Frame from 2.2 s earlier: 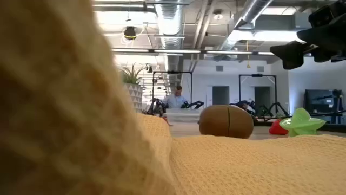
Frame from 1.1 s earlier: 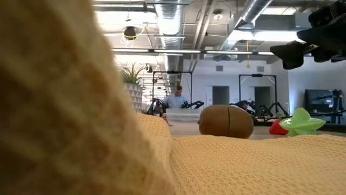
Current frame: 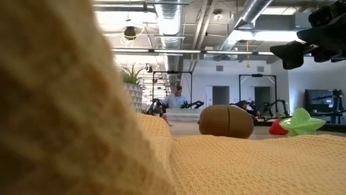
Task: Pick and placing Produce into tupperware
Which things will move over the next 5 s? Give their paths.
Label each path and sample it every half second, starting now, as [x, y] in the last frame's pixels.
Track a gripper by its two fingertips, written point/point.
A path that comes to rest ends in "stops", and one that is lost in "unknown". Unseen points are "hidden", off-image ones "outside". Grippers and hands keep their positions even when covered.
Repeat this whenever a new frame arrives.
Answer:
robot's left gripper: [89, 43]/[75, 36] [89, 43]/[75, 36] [89, 34]/[76, 26] [89, 27]/[76, 13] [92, 47]/[82, 43] [93, 46]/[83, 41] [93, 43]/[83, 37] [93, 46]/[85, 41] [93, 48]/[84, 43] [91, 48]/[80, 42] [88, 48]/[75, 39]
robot's right gripper: [298, 36]/[270, 51] [298, 36]/[270, 51] [298, 36]/[270, 51] [299, 14]/[271, 40] [298, 14]/[271, 33] [289, 21]/[267, 36] [289, 16]/[267, 37] [273, 54]/[265, 66] [249, 82]/[248, 86] [237, 107]/[237, 106] [234, 110]/[236, 109]

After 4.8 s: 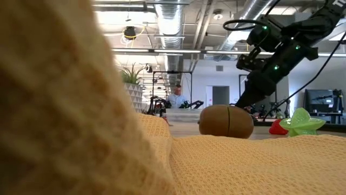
pink toy fruit piece: hidden hidden hidden hidden hidden hidden hidden hidden hidden [209, 102] [207, 94]
robot's right gripper: [234, 110]/[236, 109] [234, 123]/[236, 120] [230, 127]/[233, 125] [229, 126]/[232, 125] [229, 126]/[233, 125] [230, 126]/[233, 126] [231, 126]/[232, 126] [230, 126]/[232, 125] [225, 121]/[226, 121] [209, 103]/[210, 103] [203, 90]/[205, 90]

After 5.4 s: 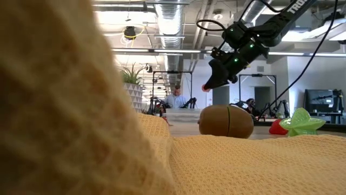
pink toy fruit piece: [206, 88] [192, 100] [191, 106] [194, 115] [196, 120] stops
robot's left gripper: [90, 55]/[77, 46] [90, 55]/[78, 46] [90, 55]/[77, 46] [90, 55]/[77, 46] [90, 55]/[77, 46] [90, 54]/[77, 47] [82, 82]/[67, 73] [83, 84]/[69, 72] [99, 74]/[87, 64] [113, 89]/[110, 88] [132, 102]/[135, 103]
robot's right gripper: [204, 89]/[206, 89] [191, 99]/[194, 100] [189, 106]/[192, 107] [188, 106]/[194, 107] [190, 77]/[193, 80] [218, 64]/[218, 70] [232, 53]/[226, 61] [235, 59]/[228, 65] [241, 54]/[232, 61] stops

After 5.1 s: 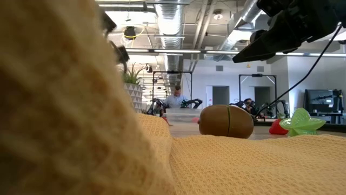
pinkish-red toy fruit piece: hidden hidden hidden hidden hidden hidden hidden hidden [173, 88] [178, 77] [186, 59]
robot's left gripper: [132, 108]/[135, 110] [133, 114]/[138, 117] [134, 116]/[139, 118] [137, 117]/[142, 118] [138, 123]/[142, 125] [142, 127]/[147, 129] [143, 127]/[146, 129] [145, 126]/[147, 127] [168, 101]/[171, 100] [186, 69]/[190, 68] [189, 58]/[194, 57]
robot's right gripper: [243, 55]/[234, 61] [252, 52]/[239, 59] [253, 54]/[240, 60] [253, 54]/[240, 60] [253, 54]/[240, 60] [253, 55]/[240, 61] stops

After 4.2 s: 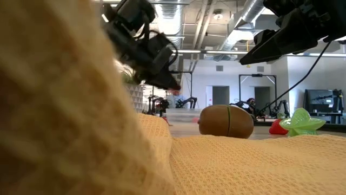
pinkish-red toy fruit piece: [173, 88] [181, 70] [188, 55] [192, 59] [198, 78] [196, 93] [194, 101] [192, 106] [191, 112] [189, 117] [188, 119]
robot's left gripper: [177, 88]/[180, 87] [188, 62]/[192, 61] [191, 53]/[195, 53] [188, 56]/[191, 56] [201, 82]/[203, 82] [197, 92]/[199, 92] [195, 102]/[197, 102] [195, 102]/[197, 103] [194, 101]/[197, 101] [180, 84]/[181, 82] [169, 57]/[169, 52]
robot's right gripper: [254, 57]/[241, 63] [254, 57]/[241, 63] [254, 57]/[241, 63] [254, 57]/[241, 63] [254, 64]/[242, 69] [255, 65]/[242, 70] [254, 64]/[242, 69] [254, 64]/[242, 69] [254, 64]/[242, 69] [256, 67]/[244, 72] [257, 69]/[246, 75]

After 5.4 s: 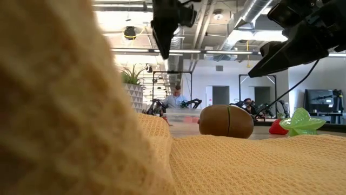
robot's left gripper: [164, 59]/[165, 57] [162, 91]/[164, 94] [157, 107]/[159, 111] [160, 109]/[162, 112] [162, 111]/[165, 112] [163, 115]/[166, 116] [163, 116]/[165, 118] [157, 126]/[159, 127] [160, 126]/[162, 127] [161, 126]/[165, 127] [163, 126]/[166, 126]

